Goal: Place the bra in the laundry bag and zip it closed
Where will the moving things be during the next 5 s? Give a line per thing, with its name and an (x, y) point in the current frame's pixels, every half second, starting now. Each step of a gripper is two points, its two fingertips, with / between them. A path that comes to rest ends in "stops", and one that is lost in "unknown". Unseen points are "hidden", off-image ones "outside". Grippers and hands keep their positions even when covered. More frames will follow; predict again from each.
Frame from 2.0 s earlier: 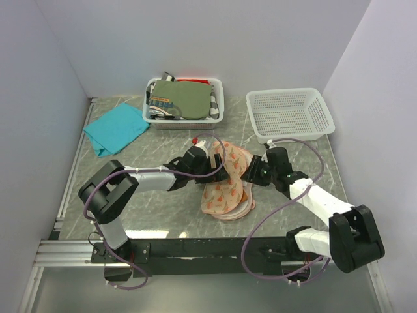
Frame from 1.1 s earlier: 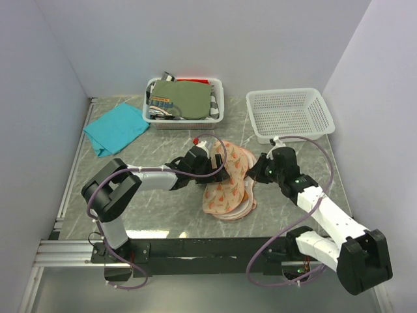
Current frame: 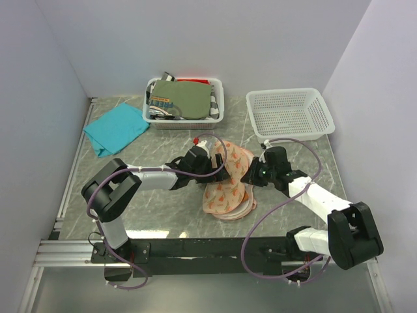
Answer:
peach floral laundry bag: (229, 182) (230, 181) (238, 181) (245, 182) (247, 183) (248, 183) (250, 184) (252, 186) (248, 186) (227, 176) (222, 177)
orange bra: (232, 185) hidden hidden hidden hidden hidden hidden (255, 188) (251, 188) (235, 181) hidden
robot's left gripper: (213, 179)/(229, 177) (211, 177)/(228, 175) (210, 173)/(227, 171) (210, 173)/(228, 171) (223, 173)/(237, 172) (231, 176)/(240, 175) (237, 173)/(245, 172) (245, 175)/(251, 175) (242, 178)/(242, 178) (215, 163)/(217, 162) (193, 168)/(210, 165)
robot's right gripper: (241, 180)/(243, 180) (243, 174)/(243, 174) (254, 177)/(254, 177) (265, 184)/(265, 184) (267, 189)/(267, 189) (267, 189)/(267, 189) (267, 189)/(267, 189) (267, 189)/(267, 189) (266, 188)/(266, 188) (240, 174)/(240, 174) (243, 175)/(243, 175)

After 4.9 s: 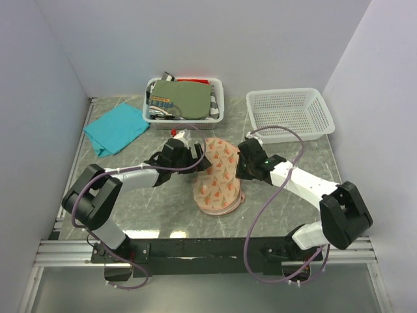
peach floral laundry bag: (218, 176) (234, 178) (241, 179) (241, 179) (242, 179) (242, 178) (233, 175) (218, 178) stops
robot's left gripper: (194, 167)/(211, 165) (192, 169)/(209, 166) (192, 167)/(209, 164) (192, 166)/(209, 163) (191, 167)/(208, 165) (191, 167)/(208, 165) (190, 168)/(207, 165) (178, 156)/(196, 153) (172, 159)/(189, 155) (176, 148)/(192, 145) (182, 147)/(193, 145)
robot's right gripper: (238, 174)/(238, 174) (257, 179)/(257, 179) (257, 179)/(267, 182) (261, 176)/(275, 183) (256, 175)/(266, 182) (257, 180)/(258, 181) (247, 173)/(247, 173) (230, 171)/(230, 171) (229, 167)/(237, 166) (237, 168)/(251, 168) (237, 189)/(250, 194)

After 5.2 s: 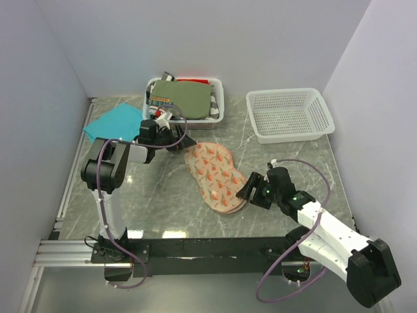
robot's left gripper: (186, 145)/(196, 143) (188, 146)/(197, 145) (190, 148)/(194, 148) (188, 160)/(192, 159) (181, 173)/(189, 170) (169, 183)/(185, 178) (172, 158)/(189, 156) (188, 151)/(201, 155) (193, 156)/(203, 161) (190, 160)/(201, 165) (193, 165)/(196, 165)
robot's right gripper: (237, 195)/(250, 201) (237, 194)/(246, 199) (242, 192)/(245, 194) (246, 182)/(249, 184) (249, 163)/(253, 164) (244, 149)/(253, 151) (238, 178)/(247, 181) (234, 196)/(243, 199) (234, 196)/(242, 199) (232, 199)/(241, 202) (231, 202)/(239, 205)

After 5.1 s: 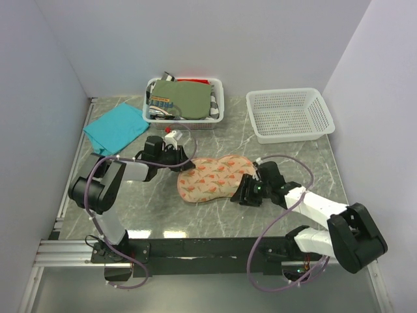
peach floral laundry bag: (215, 178) (213, 177) (211, 175) (211, 175) (211, 175) (209, 175) (207, 174) (206, 174) (207, 173) (208, 172) (210, 170)
robot's left gripper: (193, 166)/(195, 166) (190, 175)/(193, 175) (182, 186)/(194, 184) (179, 170)/(197, 169) (186, 165)/(200, 165) (193, 168)/(197, 168) (191, 169)/(193, 169) (189, 171)/(192, 171) (191, 170)/(194, 170) (194, 169)/(197, 169) (196, 167)/(198, 167)
robot's right gripper: (231, 200)/(239, 202) (226, 183)/(235, 186) (228, 162)/(238, 165) (234, 177)/(244, 180) (233, 181)/(243, 184) (232, 185)/(241, 188) (226, 188)/(235, 192) (220, 182)/(227, 186) (217, 178)/(223, 183) (215, 174)/(221, 179) (219, 175)/(227, 180)

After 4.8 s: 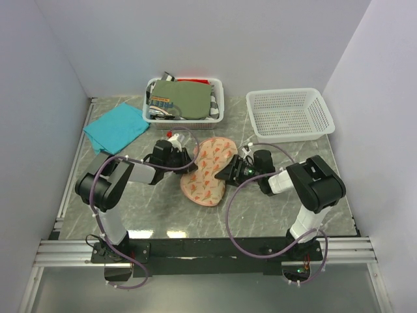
peach floral laundry bag: (209, 171) (210, 169) (211, 169) (212, 170) (214, 171) (215, 173) (220, 171) (224, 170) stops
robot's left gripper: (195, 168)/(198, 168) (196, 165)/(199, 165) (198, 165)/(200, 166) (200, 166)/(202, 167) (193, 161)/(207, 163) (182, 163)/(199, 167) (194, 193)/(211, 199) (205, 205)/(223, 211) (215, 200)/(229, 204) (219, 201)/(229, 204) (225, 200)/(234, 202)
robot's right gripper: (215, 176)/(221, 180) (223, 170)/(232, 176) (221, 161)/(228, 167) (215, 168)/(222, 171) (216, 175)/(220, 177) (220, 172)/(223, 175) (226, 169)/(228, 173) (227, 167)/(229, 171) (227, 169)/(229, 173) stops

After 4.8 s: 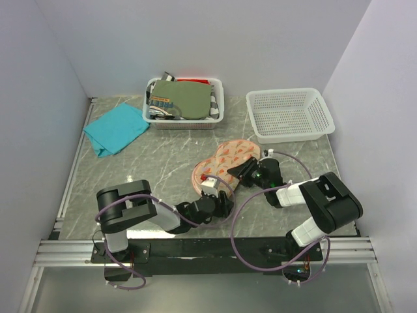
robot's left gripper: (225, 200)/(234, 203) (226, 198)/(234, 199) (226, 195)/(231, 195) (227, 194)/(228, 194) (227, 194)/(227, 194) (225, 195)/(225, 195) (222, 197)/(224, 197) (219, 197)/(229, 197) (228, 196)/(233, 196) (228, 197)/(228, 197) (223, 199)/(224, 199)
robot's right gripper: (228, 170)/(230, 174) (228, 171)/(231, 174) (228, 173)/(231, 176) (228, 173)/(231, 176) (229, 173)/(230, 174) (229, 174)/(230, 174) (230, 176)/(231, 177) (234, 172)/(234, 172) (233, 173)/(233, 174) (232, 175)/(233, 175) (231, 178)/(231, 179)

